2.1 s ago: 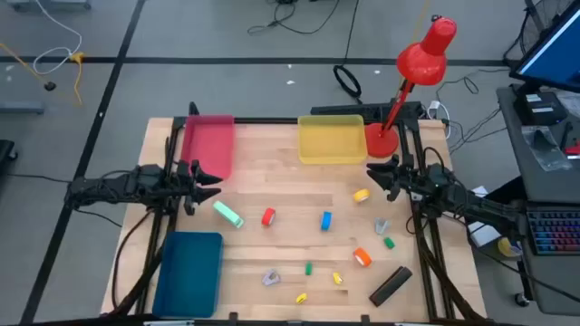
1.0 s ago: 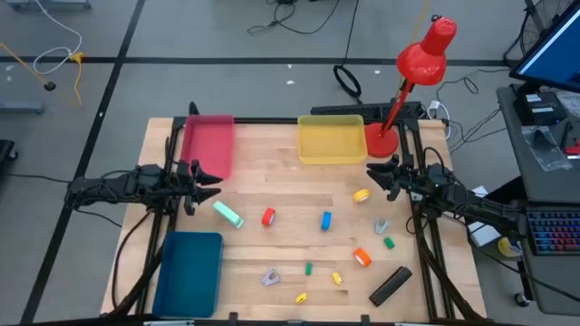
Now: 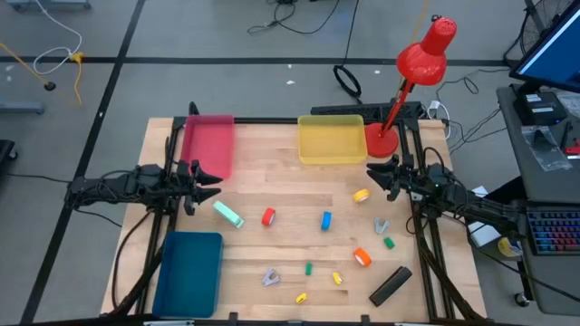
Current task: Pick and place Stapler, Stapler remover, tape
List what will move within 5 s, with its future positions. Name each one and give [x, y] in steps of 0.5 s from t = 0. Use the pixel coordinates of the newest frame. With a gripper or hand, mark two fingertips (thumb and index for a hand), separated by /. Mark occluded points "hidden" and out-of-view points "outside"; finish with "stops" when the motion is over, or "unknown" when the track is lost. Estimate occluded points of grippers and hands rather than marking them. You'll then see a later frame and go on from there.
robot's right gripper: [363, 174]/[364, 169] [364, 171]/[365, 167] [382, 175]/[378, 169] [393, 216]/[384, 210] [401, 248]/[390, 244] [390, 261]/[382, 255] [411, 277]/[402, 271] [411, 280]/[403, 274] [406, 281]/[398, 274] [408, 283]/[395, 269] [407, 288]/[396, 274]

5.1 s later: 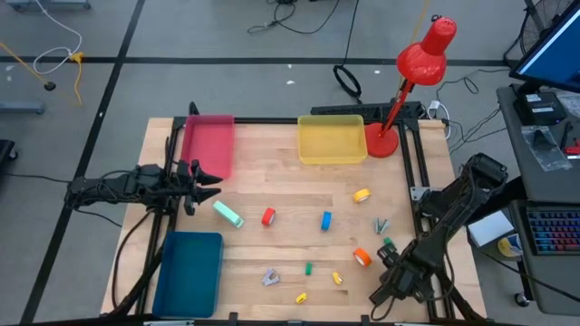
black stapler: [391, 286] [388, 283] [393, 289] [389, 307] [359, 275] [333, 224] [325, 167] [323, 131] [325, 120] [330, 121] [333, 124]
robot's left gripper: [223, 181]/[222, 190] [223, 181]/[222, 190] [223, 181]/[222, 190] [223, 181]/[222, 190] [219, 174]/[215, 181] [210, 163]/[204, 169] [209, 158]/[204, 163] stops
robot's right gripper: [406, 287]/[395, 273] [404, 279]/[400, 273] [414, 291]/[410, 284] [414, 319]/[410, 312] [368, 287]/[365, 280] [337, 235]/[336, 228] [332, 166]/[335, 159] [332, 140]/[336, 134] [336, 141]/[341, 138] [345, 140]/[351, 138] [346, 144]/[351, 141]

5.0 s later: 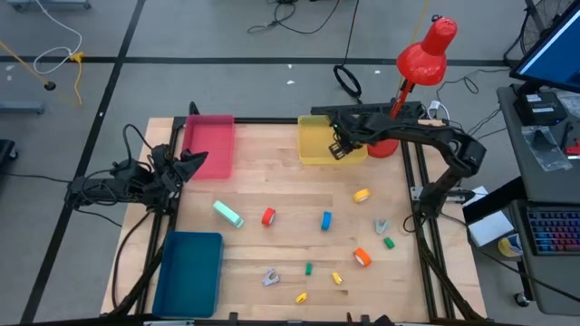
black stapler: [333, 124] [332, 127] [332, 132] [335, 137] [336, 134] stops
human hand: outside outside outside [374, 323]/[381, 313] [373, 317]/[383, 307] [372, 311]/[380, 301] [369, 306]/[376, 296] [367, 305]/[374, 292] [366, 309]/[372, 292] outside outside
robot's right gripper: [346, 144]/[351, 141] [343, 142]/[346, 137] [346, 137]/[348, 131] [347, 144]/[348, 138] [352, 143]/[353, 137] [348, 139]/[349, 133] [345, 140]/[345, 134] [346, 137]/[346, 129] [348, 134]/[347, 124] [343, 139]/[341, 127] [338, 158]/[341, 145]

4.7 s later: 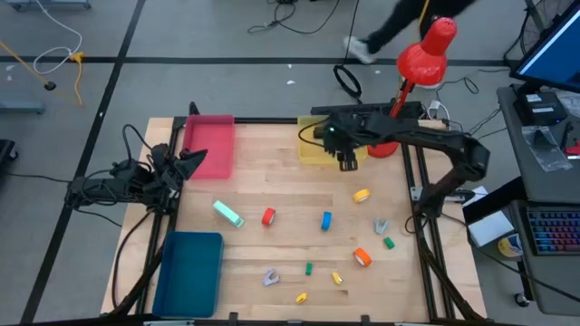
robot's left gripper: [208, 151]/[205, 156] [208, 151]/[205, 156] [207, 151]/[203, 157] [224, 154]/[223, 161] [244, 190]/[246, 200] [222, 199]/[221, 210] stops
robot's right gripper: [337, 153]/[337, 141] [346, 157]/[350, 144] [360, 159]/[366, 148] [368, 159]/[372, 149] [374, 158]/[378, 148] stops

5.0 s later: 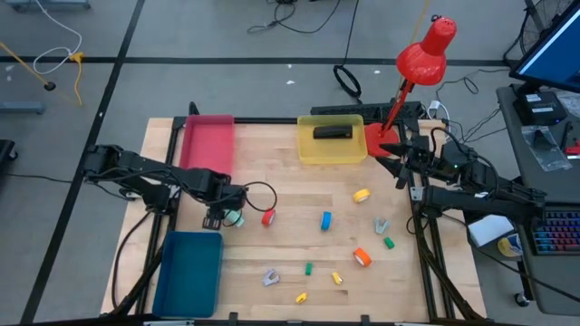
mint green stapler: [228, 214] [232, 213] [232, 213] [233, 213] [234, 205] [244, 196] [270, 183] [283, 171] [287, 168] stops
robot's left gripper: [223, 202]/[221, 213] [228, 203]/[224, 214] [228, 205]/[226, 215] [224, 209]/[223, 219] [228, 209]/[227, 215] [234, 196]/[235, 202] [263, 180]/[265, 187] [277, 170]/[279, 177] [280, 168]/[282, 175] stops
robot's right gripper: [374, 156]/[378, 146] [374, 156]/[378, 146] [374, 156]/[378, 146] [374, 156]/[378, 146] [374, 156]/[378, 146] [370, 156]/[374, 147] [333, 160]/[335, 148] [313, 168]/[314, 154] [299, 172]/[299, 152] [291, 174]/[290, 155] [290, 173]/[289, 156]

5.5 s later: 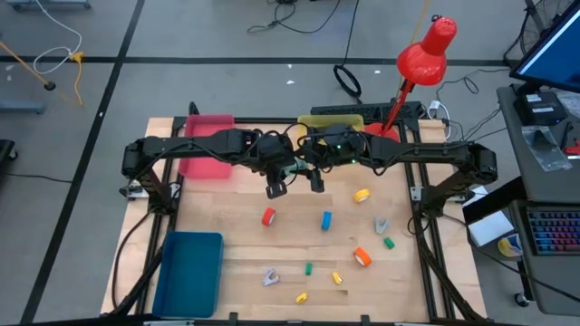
mint green stapler: [291, 167] [291, 166] [294, 160] [310, 145] [324, 139] [329, 139] [333, 141] stops
robot's left gripper: [284, 168]/[285, 175] [283, 168]/[285, 175] [281, 159]/[286, 177] [260, 157]/[268, 177] [261, 155]/[270, 174] [243, 157]/[254, 172] stops
robot's right gripper: [289, 171]/[288, 158] [289, 168]/[289, 161] [293, 163]/[293, 156] [314, 141]/[316, 135] [322, 138]/[324, 132] [325, 142]/[327, 136] [331, 141]/[333, 136] [332, 144]/[334, 139] [337, 144]/[340, 138] stops

